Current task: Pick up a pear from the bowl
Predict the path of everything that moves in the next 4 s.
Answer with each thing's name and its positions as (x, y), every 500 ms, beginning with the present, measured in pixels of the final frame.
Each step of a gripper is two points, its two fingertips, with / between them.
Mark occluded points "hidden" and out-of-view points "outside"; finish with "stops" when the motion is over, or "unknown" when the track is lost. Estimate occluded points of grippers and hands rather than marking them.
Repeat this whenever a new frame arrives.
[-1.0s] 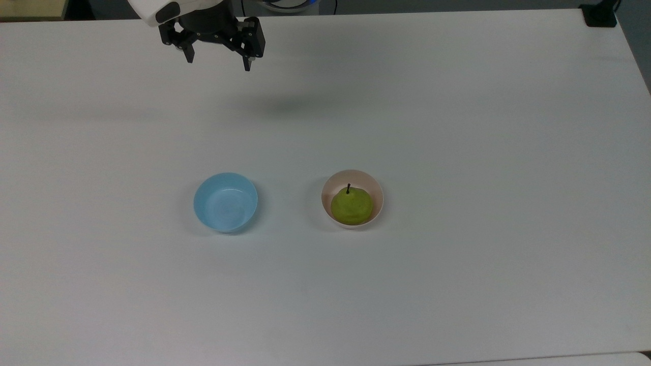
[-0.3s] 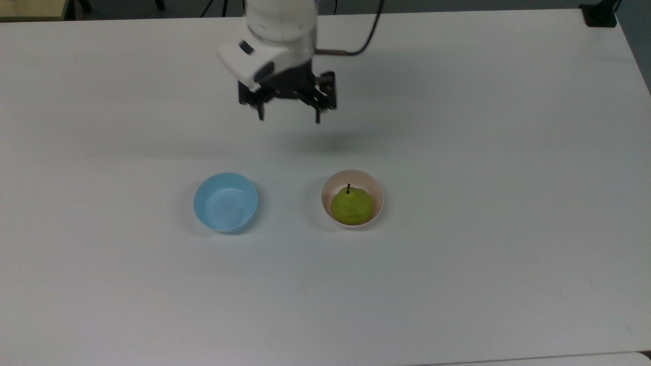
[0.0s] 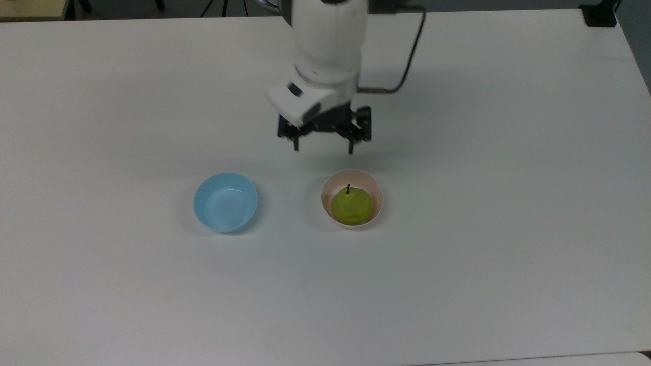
green pear: (352, 205) (352, 205) (352, 205) (353, 208) (325, 179) (288, 140) (278, 140) stops
black robot gripper: (296, 150)/(351, 154) (321, 196)/(372, 198) (330, 205)/(379, 206) (332, 208)/(376, 208) (303, 178)/(349, 178) (267, 141)/(310, 138) (257, 144)/(298, 139) (253, 145)/(299, 140) (243, 130)/(295, 126)

